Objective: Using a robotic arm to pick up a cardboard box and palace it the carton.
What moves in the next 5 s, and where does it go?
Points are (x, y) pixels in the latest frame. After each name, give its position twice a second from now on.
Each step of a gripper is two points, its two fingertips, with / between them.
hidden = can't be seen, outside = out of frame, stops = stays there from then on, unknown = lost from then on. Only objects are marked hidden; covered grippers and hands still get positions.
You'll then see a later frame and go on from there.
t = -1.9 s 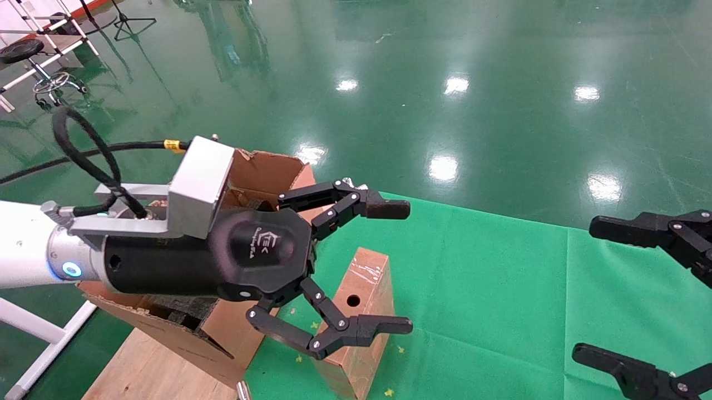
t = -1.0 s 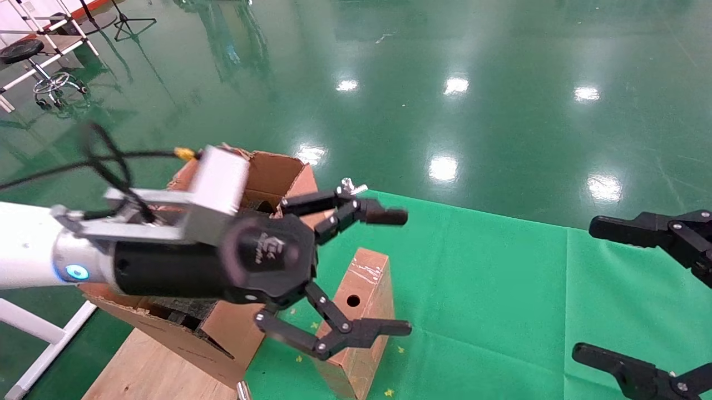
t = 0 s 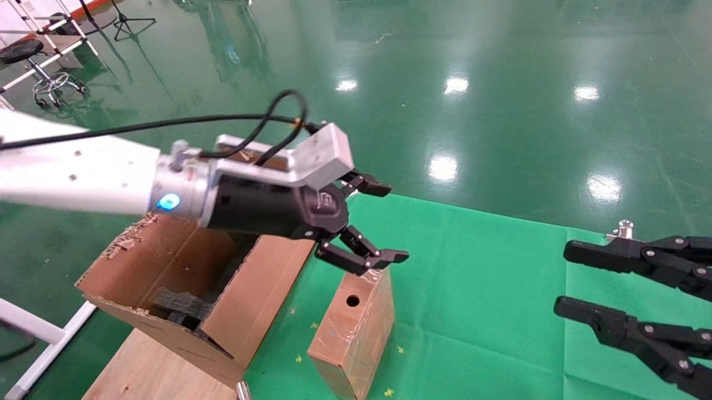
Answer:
small brown cardboard box: (354, 324) (354, 324) (354, 324) (354, 324) (354, 324) (354, 324) (352, 324) (347, 322) (299, 202) (214, 119) (179, 189)
robot's left gripper: (392, 262)/(385, 204) (382, 254)/(359, 215) (387, 294)/(356, 259) (377, 309)/(347, 273) (376, 320)/(349, 280) (375, 318)/(351, 276) (375, 317)/(352, 279) (374, 304)/(358, 279) (343, 192)/(336, 182) (220, 107)/(213, 99) (173, 167)/(166, 160)
robot's right gripper: (663, 359)/(674, 286) (657, 329)/(660, 307) (657, 321)/(658, 314) (657, 321)/(658, 314) (657, 321)/(658, 314) (657, 320)/(658, 314) (657, 329)/(661, 306) (663, 358)/(674, 286) (680, 390)/(694, 272) outside/(702, 268) outside/(702, 268)

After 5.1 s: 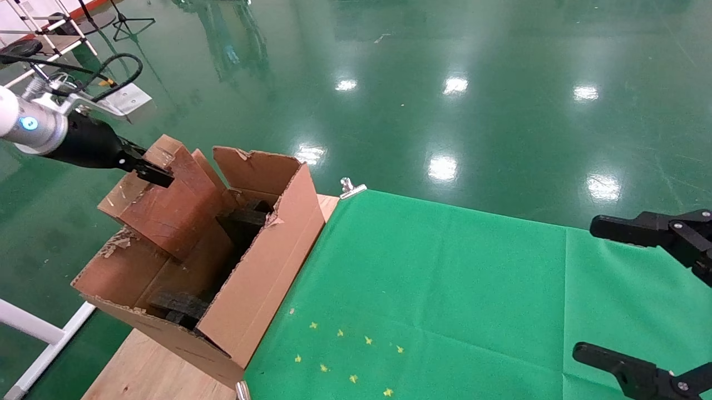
small brown cardboard box: (172, 203) (180, 234) (182, 257) (184, 263) (186, 262) (214, 278) (226, 284) stops
robot's left gripper: (172, 172)/(165, 165) (180, 207)/(173, 201) (177, 237)/(170, 232) (179, 251)/(173, 246) (179, 254)/(170, 247) (187, 228)/(168, 213) (201, 177)/(176, 154) (218, 180)/(193, 155) (285, 191)/(266, 163) (342, 210)/(327, 172) (380, 247)/(372, 190)

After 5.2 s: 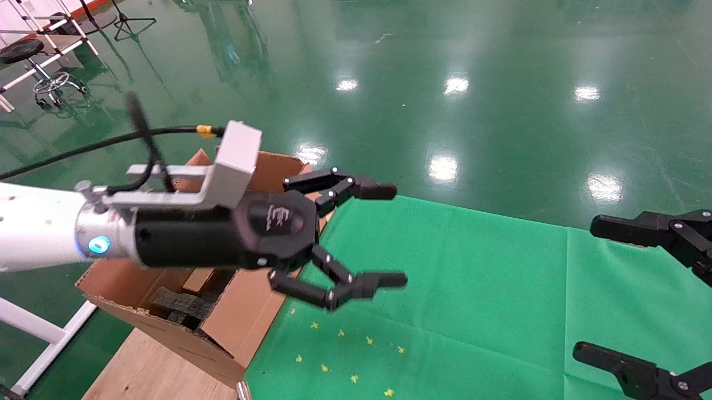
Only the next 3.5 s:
robot's left gripper: (389, 275)/(385, 204) (389, 347)/(397, 241) (390, 339)/(396, 236) (391, 334)/(396, 234) stops

